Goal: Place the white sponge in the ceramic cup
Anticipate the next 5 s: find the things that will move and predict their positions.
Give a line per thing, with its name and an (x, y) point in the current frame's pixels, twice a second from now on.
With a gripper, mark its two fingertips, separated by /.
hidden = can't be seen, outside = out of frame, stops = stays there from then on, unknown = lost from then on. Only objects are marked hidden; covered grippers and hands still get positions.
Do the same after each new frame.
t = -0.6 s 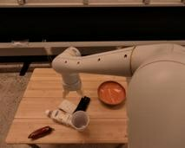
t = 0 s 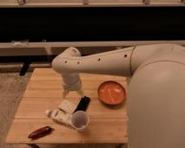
robot's right gripper: (65, 96)/(83, 94) (65, 96)/(83, 94) (65, 96)/(83, 94) (62, 97)/(80, 95) (59, 98)/(77, 95) (55, 97)/(72, 94) (54, 96)/(70, 93) (53, 95)/(70, 92) (53, 94)/(69, 91) (53, 94)/(69, 91) (53, 93)/(69, 90)

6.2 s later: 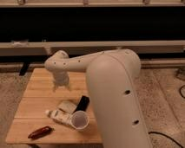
white sponge: (68, 107) (68, 107) (68, 107) (67, 107) (67, 107) (67, 107) (67, 107) (68, 107) (69, 108) (71, 109) (73, 110)
robot's right gripper: (54, 90)/(70, 89) (55, 90)/(70, 89) (54, 94)/(69, 91) (56, 100)/(71, 95) (58, 105)/(73, 99) (58, 107)/(73, 101) (61, 108)/(73, 102) (65, 106)/(68, 104) (65, 105)/(68, 104) (63, 103)/(66, 102) (62, 100)/(64, 99)

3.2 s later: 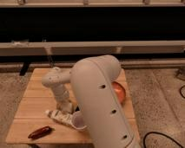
white sponge: (67, 107) (68, 108) (70, 109) (72, 110) (73, 111) (75, 112) (77, 113) (78, 114) (80, 115) (82, 116) (83, 117)
robot's right gripper: (62, 107)/(70, 103) (65, 106)/(68, 104) (64, 104)/(67, 103) (62, 102)/(65, 101) (61, 100)/(64, 98) (63, 98)/(66, 96) (64, 101)/(67, 99) (66, 104)/(69, 102) (71, 109)/(75, 108) (75, 109)/(78, 108) (77, 111)/(81, 110)

